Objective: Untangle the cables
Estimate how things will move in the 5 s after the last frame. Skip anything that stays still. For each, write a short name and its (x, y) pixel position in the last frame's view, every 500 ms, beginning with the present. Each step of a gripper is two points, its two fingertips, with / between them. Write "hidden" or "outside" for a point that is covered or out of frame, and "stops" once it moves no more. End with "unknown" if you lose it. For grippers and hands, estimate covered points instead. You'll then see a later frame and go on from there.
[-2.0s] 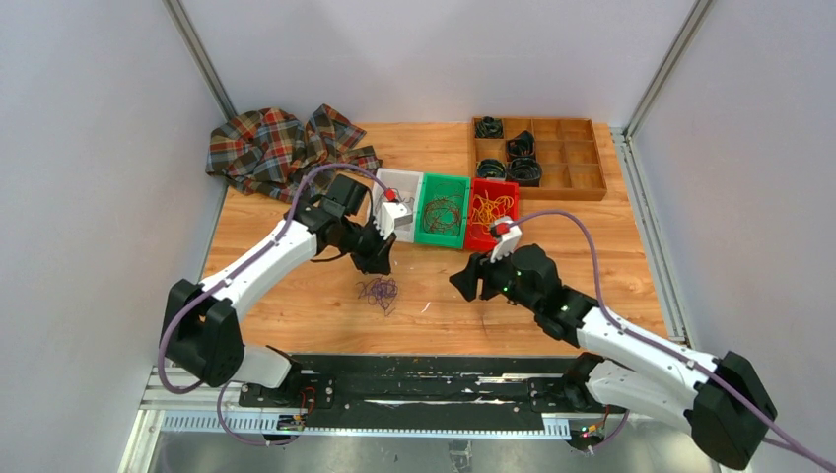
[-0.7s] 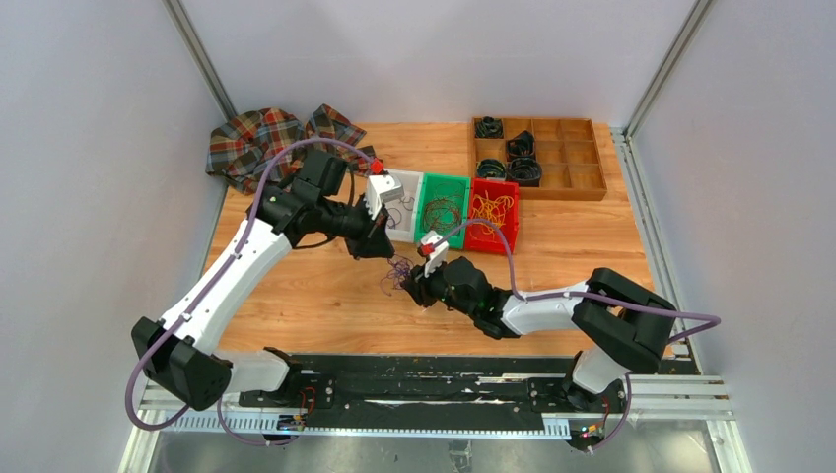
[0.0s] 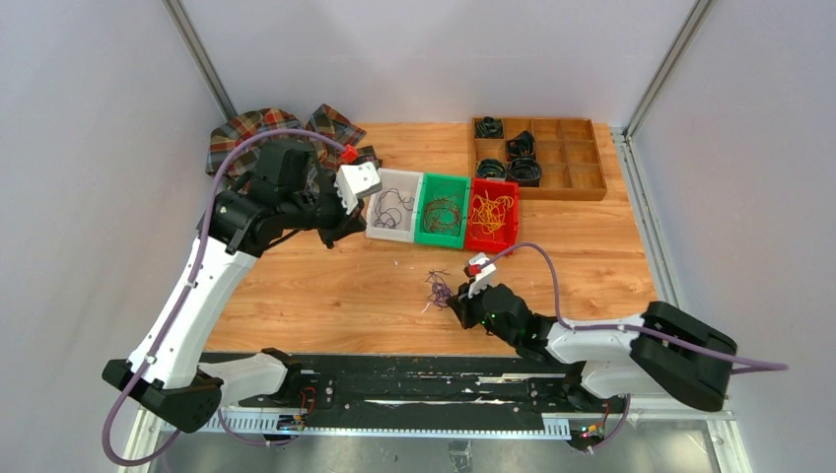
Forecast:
purple cable: (439, 291) (414, 267) (401, 272) (400, 275) (396, 279) (391, 282) (393, 281) (421, 265) (430, 265) (439, 274) (472, 270)
dark purple cable: (440, 291) (416, 268) (402, 272) (402, 275) (397, 279) (392, 282) (395, 282) (425, 265) (438, 264) (445, 274) (477, 269)
robot's left gripper: (367, 226)/(367, 227) (390, 256)/(392, 285) (395, 270)/(395, 291) (391, 268)/(391, 269) (392, 265)/(392, 266) (398, 262)/(398, 262) (399, 259)/(399, 260) (390, 263)/(390, 264) (347, 283)/(347, 284) (328, 287)/(329, 300) (361, 236)/(373, 279)
robot's right gripper: (447, 299)/(448, 298) (419, 274)/(420, 273) (402, 278)/(403, 278) (408, 285)/(412, 282) (412, 276)/(423, 266) (385, 273)/(396, 262) (393, 261)/(394, 261) (453, 245)/(454, 245) (500, 231)/(501, 231) (502, 215)/(503, 215) (431, 223)/(432, 223)

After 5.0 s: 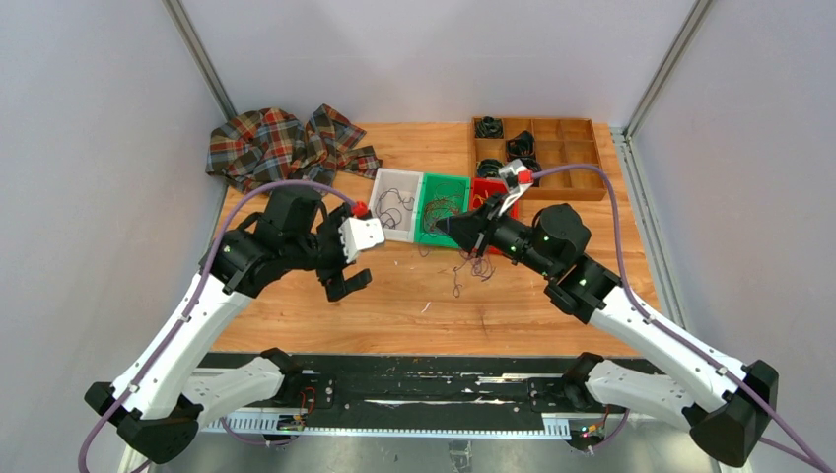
purple cable: (475, 268) (374, 313) (403, 303) (387, 301) (391, 293) (387, 285) (384, 284) (388, 276) (374, 258) (356, 245) (338, 243)
dark purple cable: (481, 267) (368, 326) (405, 311) (387, 316) (393, 307) (390, 297) (386, 292) (395, 281) (406, 271) (420, 271) (418, 267)
robot's left gripper: (356, 241)/(368, 285) (389, 233)/(400, 272) (399, 267)/(402, 281) (401, 260)/(405, 274) (402, 271)/(404, 278) (401, 266)/(401, 267) (396, 253)/(396, 254) (400, 247)/(400, 248) (389, 229)/(390, 229) (367, 201)/(367, 202) (353, 184)/(353, 185)
robot's right gripper: (437, 221)/(438, 221) (399, 243)/(400, 242) (390, 244)/(390, 243) (388, 233)/(389, 232) (390, 225)/(390, 224) (391, 226)/(392, 224) (405, 265)/(417, 240) (377, 262)/(389, 238) (387, 265)/(397, 251) (408, 279)/(411, 276) (411, 284)/(428, 270)

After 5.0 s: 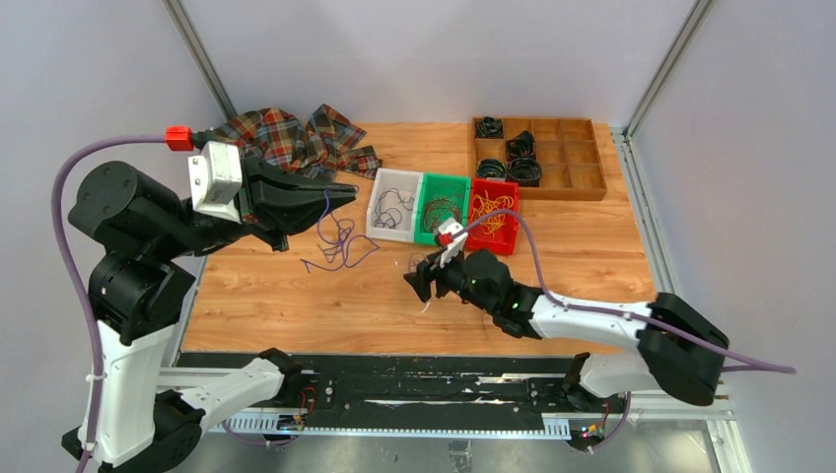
purple cable: (337, 243) (349, 249) (378, 225) (392, 208) stops
dark purple cable: (418, 267) (400, 260) (395, 257) (396, 256) (396, 256) (396, 256) (396, 256) (396, 256) (396, 256) (393, 253) (389, 228)
robot's left gripper: (357, 187)/(357, 188) (366, 203)/(366, 204) (389, 177)/(389, 178) (403, 172)/(403, 173) (396, 174)/(397, 175) (384, 181)/(385, 182) (381, 183)/(395, 196) (363, 164)/(388, 185) (298, 179)/(330, 190) (293, 188)/(325, 201) (289, 194)/(321, 209)
robot's right gripper: (405, 275)/(425, 258) (402, 253)/(423, 231) (436, 244)/(460, 232) (479, 239)/(504, 236) (487, 239)/(511, 236) (487, 242)/(511, 240) (487, 246)/(510, 243) (465, 244)/(492, 238) (391, 246)/(411, 235) (394, 255)/(396, 254) (389, 215)/(390, 214)

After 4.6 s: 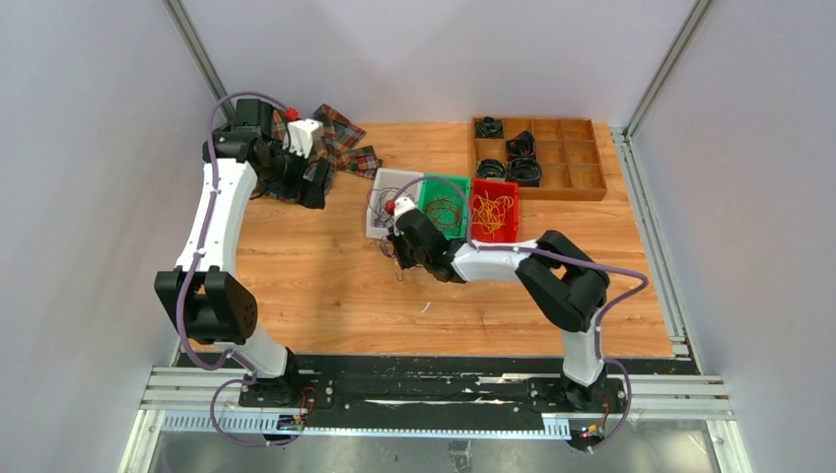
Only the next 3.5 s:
dark purple cable: (392, 252) (387, 219) (386, 204) stops
robot's left gripper: (292, 191)/(324, 205) (288, 194)/(320, 209) (283, 194)/(316, 210) (273, 198)/(308, 214) (267, 207)/(305, 215) (292, 228)/(325, 233) (303, 235)/(336, 244) (298, 223)/(332, 230)
robot's right gripper: (395, 251)/(396, 251) (388, 201)/(388, 200) (388, 200)/(409, 190) (420, 193)/(451, 181) (563, 222)/(599, 233) (593, 246)/(625, 263) (560, 246)/(595, 251) (558, 239)/(593, 244)

